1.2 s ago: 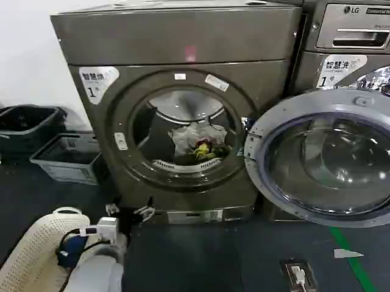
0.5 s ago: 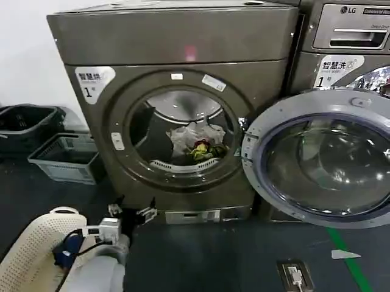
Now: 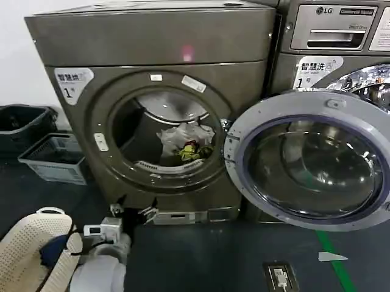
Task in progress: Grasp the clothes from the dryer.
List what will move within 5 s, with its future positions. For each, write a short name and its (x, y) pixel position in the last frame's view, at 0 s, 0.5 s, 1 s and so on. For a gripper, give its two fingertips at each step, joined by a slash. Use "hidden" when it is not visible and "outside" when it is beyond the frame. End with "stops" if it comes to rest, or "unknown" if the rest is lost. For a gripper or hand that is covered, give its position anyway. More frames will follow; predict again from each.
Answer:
grey, yellow and red clothes: (187, 144) (176, 144) (175, 145) (175, 153) (173, 162) (171, 171) (169, 183) (168, 195) stops
robot gripper: (126, 195)/(155, 198) (129, 195)/(159, 198) (129, 195)/(160, 198) (131, 196)/(161, 199) (132, 196)/(162, 200) (132, 197)/(161, 201) (132, 197)/(162, 201) (133, 196)/(163, 200) (143, 188)/(167, 197) (156, 185)/(170, 202) (161, 192)/(169, 210)

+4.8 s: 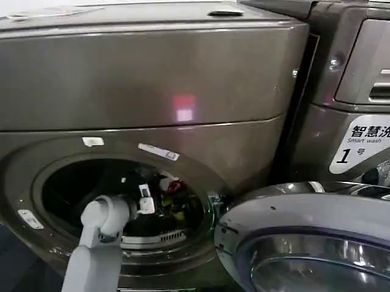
robot gripper: (160, 190)/(169, 209) (163, 193)/(170, 212) (166, 196)/(171, 214) (167, 196)/(172, 213) (169, 198)/(173, 211) (171, 200)/(173, 206) (168, 195)/(170, 200) (160, 188)/(163, 191) (152, 180)/(156, 182) (147, 176)/(152, 178) (147, 177)/(152, 178)

